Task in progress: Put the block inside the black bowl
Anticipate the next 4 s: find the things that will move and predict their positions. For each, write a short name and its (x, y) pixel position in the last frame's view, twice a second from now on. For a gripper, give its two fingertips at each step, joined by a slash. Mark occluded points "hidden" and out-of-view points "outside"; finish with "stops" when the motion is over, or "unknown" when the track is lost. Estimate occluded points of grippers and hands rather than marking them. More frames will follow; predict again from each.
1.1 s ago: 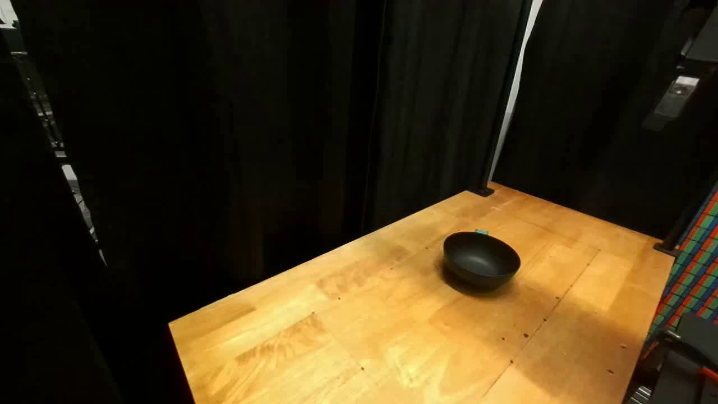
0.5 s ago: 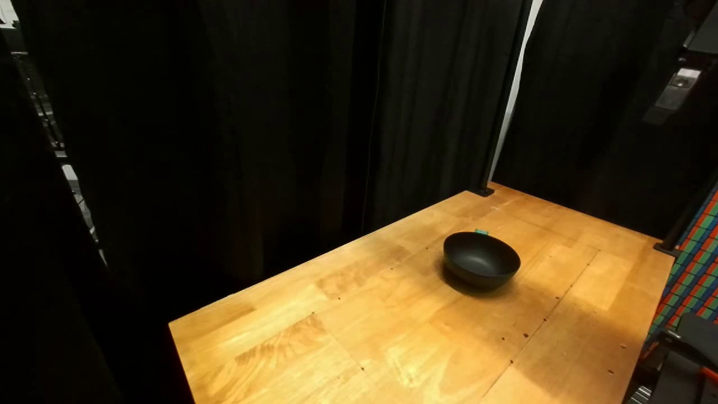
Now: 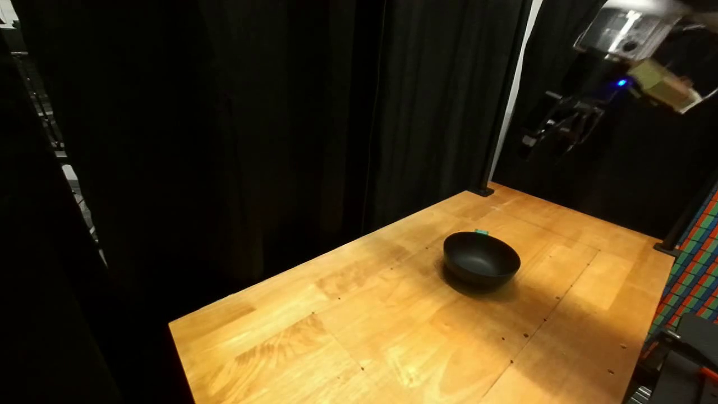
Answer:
small green block: (480, 236) (480, 236) (480, 236) (480, 236) (480, 236) (480, 236) (481, 236) (481, 227) (480, 209)
gripper: (550, 162)/(522, 160) (524, 188)/(490, 189) (512, 210)/(478, 207) (496, 220)/(465, 213) (498, 222)/(466, 215) (498, 239)/(467, 231) (488, 241)/(472, 236) (487, 232)/(473, 228) (492, 219)/(476, 215)

